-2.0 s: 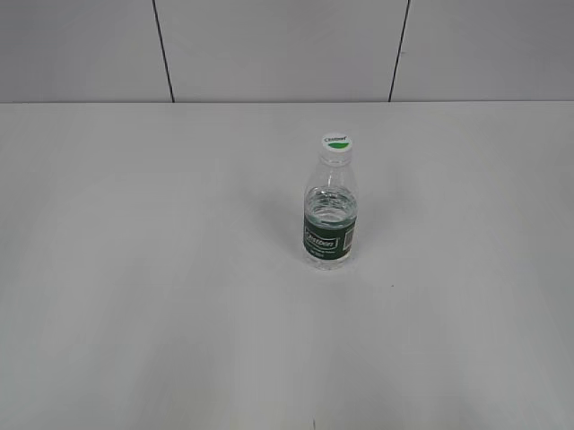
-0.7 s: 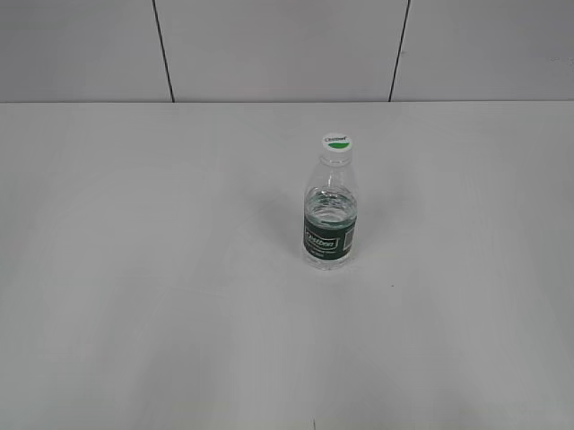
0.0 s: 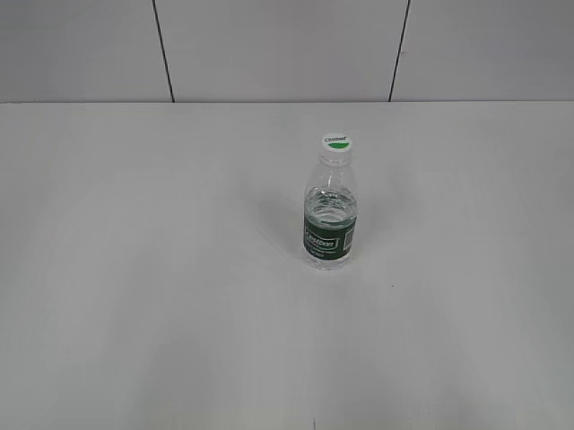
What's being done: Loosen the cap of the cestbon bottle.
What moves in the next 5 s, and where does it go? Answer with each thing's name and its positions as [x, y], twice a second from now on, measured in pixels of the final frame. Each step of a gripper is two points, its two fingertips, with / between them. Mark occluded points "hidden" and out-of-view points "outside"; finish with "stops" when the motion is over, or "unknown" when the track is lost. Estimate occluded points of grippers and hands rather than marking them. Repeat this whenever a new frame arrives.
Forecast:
robot's left gripper: outside outside outside outside outside outside/[12, 71] [15, 104]/[48, 107] [48, 122]/[79, 128] [136, 179]/[163, 201] [197, 186]/[212, 215] [259, 194]/[263, 226]

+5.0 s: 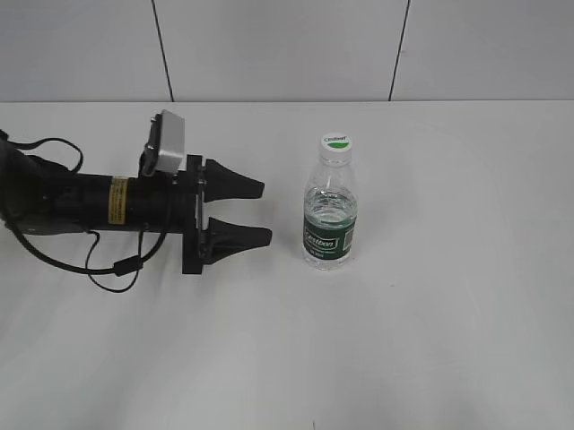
clear water bottle with green label: [330, 210] [334, 210] [334, 210] [334, 210] [335, 215] [336, 221] stops
white and green bottle cap: [336, 145] [339, 145] [339, 145] [339, 145] [339, 151] [341, 157] stops
robot's left gripper: [265, 198]/[269, 230] [319, 212]/[321, 245] [351, 208]/[356, 241] [352, 212]/[358, 243] [356, 220]/[360, 246] [357, 233]/[358, 260] stops
robot's right gripper: outside outside outside outside outside outside outside outside [482, 113]/[526, 97] [373, 115]/[420, 110] [338, 137]/[385, 137]

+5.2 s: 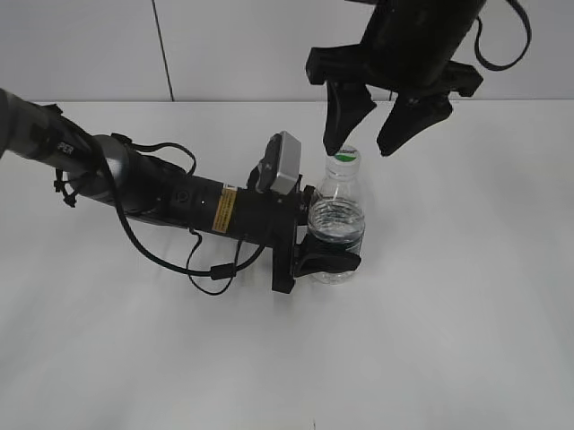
robot's right gripper: [332, 148]/[378, 148] [320, 144]/[363, 142] [313, 156]/[355, 151] [321, 157]/[356, 151] [325, 170]/[360, 164] [325, 168]/[360, 162] [325, 163]/[360, 157] [329, 162]/[357, 157] [333, 162]/[356, 156] [341, 166]/[354, 150] [348, 165]/[351, 146]

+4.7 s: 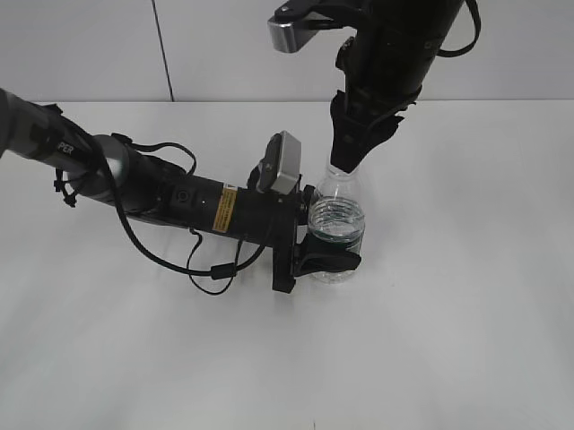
robot's right gripper: [344, 165]/[353, 148] [349, 166]/[351, 146] [350, 165]/[360, 127] [325, 120]/[377, 111] [321, 137]/[368, 131] [323, 148]/[365, 141] [327, 155]/[360, 150] [331, 157]/[352, 148] [335, 161]/[344, 144] [339, 162]/[339, 142] [339, 171]/[339, 135]

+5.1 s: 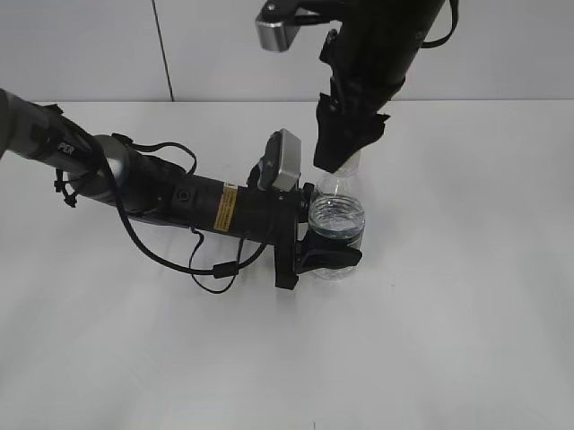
white and green bottle cap: [343, 153] [343, 153] [343, 153] [343, 153] [344, 153] [344, 153] [343, 151] [343, 150] [345, 141] [360, 100] [437, 95]
robot's right gripper: [330, 166]/[334, 131] [304, 126]/[352, 120] [321, 143]/[368, 135] [324, 145]/[368, 138] [324, 152]/[367, 145] [332, 154]/[358, 149] [337, 158]/[350, 143] [350, 161]/[336, 140] [354, 156]/[335, 136] [359, 112]/[349, 88] [428, 97]/[442, 81]

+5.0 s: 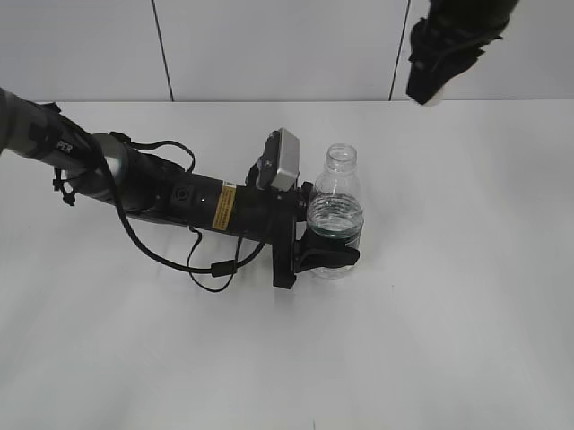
clear water bottle with green label: [335, 216] [336, 214] [335, 204] [334, 199] stops
white and green bottle cap: [428, 92] [539, 133] [506, 199] [475, 212] [469, 214] stops
robot's left gripper: [356, 229]/[357, 255] [356, 224]/[359, 250] [353, 213]/[358, 238] [350, 207]/[357, 231] [350, 207]/[357, 230] [349, 206]/[357, 233] [321, 210]/[327, 243] [269, 173]/[273, 200] [189, 77]/[214, 100] [55, 52]/[97, 71] [15, 169]/[58, 186]
robot's right gripper: [417, 95]/[430, 79] [526, 137]/[549, 131] [498, 195]/[520, 193] [466, 211]/[485, 210] [462, 214]/[481, 212] [454, 213]/[490, 209] [463, 186]/[501, 180] [476, 160]/[515, 152] [497, 86]/[540, 74] [542, 56]/outside outside

